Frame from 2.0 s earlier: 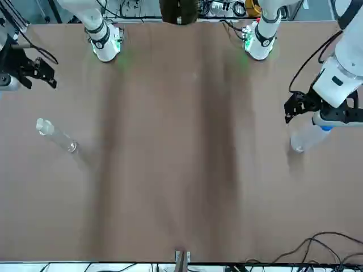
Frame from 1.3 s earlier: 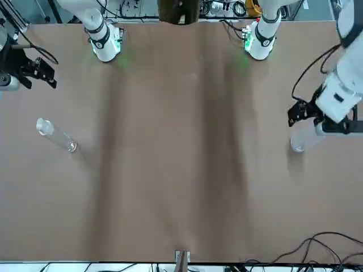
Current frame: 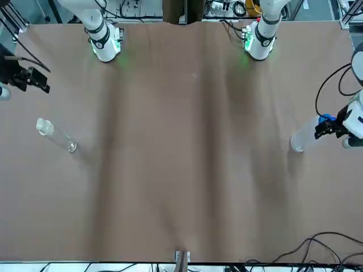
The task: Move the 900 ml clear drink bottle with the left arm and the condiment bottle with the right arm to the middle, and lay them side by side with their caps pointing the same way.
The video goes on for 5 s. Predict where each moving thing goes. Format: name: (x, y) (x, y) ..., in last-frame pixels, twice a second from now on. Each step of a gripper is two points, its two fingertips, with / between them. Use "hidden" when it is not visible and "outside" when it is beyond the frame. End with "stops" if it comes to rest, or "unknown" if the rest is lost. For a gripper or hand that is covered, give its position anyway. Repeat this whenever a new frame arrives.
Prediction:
clear condiment bottle with white cap: (56, 135) (56, 135) (56, 135) (56, 135) (56, 135) (56, 135) (56, 135) (57, 136) (62, 136) (73, 135) (95, 136)
clear drink bottle with blue cap: (312, 134) (312, 134) (312, 134) (312, 134) (312, 134) (312, 134) (312, 136) (313, 139) (287, 144) (253, 142) (230, 139)
left gripper: (48, 93)/(47, 84) (50, 108)/(49, 99) (44, 114)/(43, 105) (43, 119)/(42, 109) (46, 125)/(46, 116) (46, 127)/(46, 119) (46, 128)/(46, 119) (46, 128)/(46, 120) (53, 129)/(53, 122) (65, 128)/(66, 122) (86, 127)/(89, 121)
right gripper: (316, 139)/(316, 129) (315, 138)/(316, 128) (319, 135)/(319, 125) (318, 132)/(318, 123) (317, 129)/(318, 120) (317, 128)/(318, 119) (318, 129)/(318, 121) (319, 133)/(319, 124) (294, 140)/(294, 131) (262, 140)/(260, 131) (242, 141)/(239, 131)

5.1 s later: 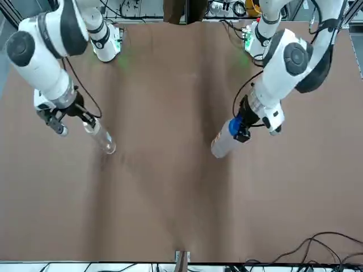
clear condiment bottle with white cap: (100, 136) (122, 139) (152, 144) (167, 140) (173, 135) stops
clear drink bottle with blue cap: (226, 138) (222, 140) (219, 143) stops
left gripper: (91, 126)/(94, 121) (115, 133)/(120, 128) (148, 138)/(152, 135) (166, 135)/(170, 131) (173, 129)/(177, 125) (172, 132)/(175, 128) (172, 132)/(175, 128) (172, 133)/(176, 129) (174, 137)/(179, 132) (179, 127)/(184, 122) (177, 121)/(178, 116)
right gripper: (238, 141)/(235, 130) (234, 145)/(231, 135) (228, 150)/(226, 140) (230, 153)/(228, 144) (231, 155)/(230, 147) (228, 151)/(229, 142) (223, 143)/(225, 134) (223, 141)/(223, 132) (221, 137)/(219, 128) (223, 136)/(218, 129) (225, 135)/(217, 130)

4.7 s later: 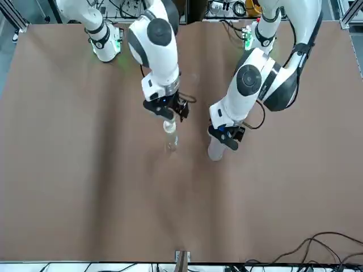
clear drink bottle with blue cap: (218, 142) (218, 142) (218, 142) (220, 145) (221, 150) stops
left gripper: (181, 122)/(187, 116) (174, 121)/(173, 116) (169, 121)/(163, 117) (173, 124)/(168, 122) (176, 127)/(173, 125) (174, 133)/(170, 132) (174, 133)/(170, 133) (174, 133)/(170, 133) (175, 131)/(170, 131) (174, 129)/(168, 129) (171, 130)/(165, 129)
right gripper: (225, 135)/(217, 130) (225, 135)/(217, 130) (225, 135)/(217, 130) (224, 137)/(217, 131) (224, 141)/(217, 134) (221, 143)/(218, 137) (222, 149)/(221, 140) (224, 154)/(223, 144) (224, 157)/(223, 147) (226, 160)/(225, 151) (233, 159)/(233, 149)

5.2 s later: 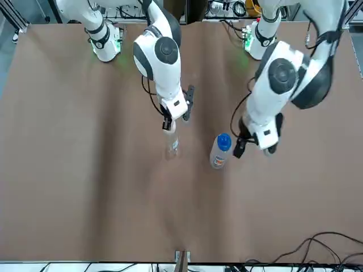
left gripper: (170, 130)/(163, 129) (170, 133)/(162, 131) (170, 136)/(161, 134) (172, 137)/(162, 135) (174, 137)/(164, 135) (175, 137)/(164, 135) (176, 137)/(163, 137) (174, 136)/(158, 140) (144, 134)/(133, 133) (97, 123)/(96, 112) (76, 104)/(74, 93)
right gripper: (237, 158)/(237, 148) (250, 150)/(249, 140) (263, 141)/(261, 132) (282, 130)/(280, 120) (303, 118)/(301, 107) (308, 117)/(307, 105) (300, 117)/(298, 106) (296, 118)/(294, 106) (297, 121)/(295, 109) (299, 122)/(298, 110) (304, 120)/(303, 108)

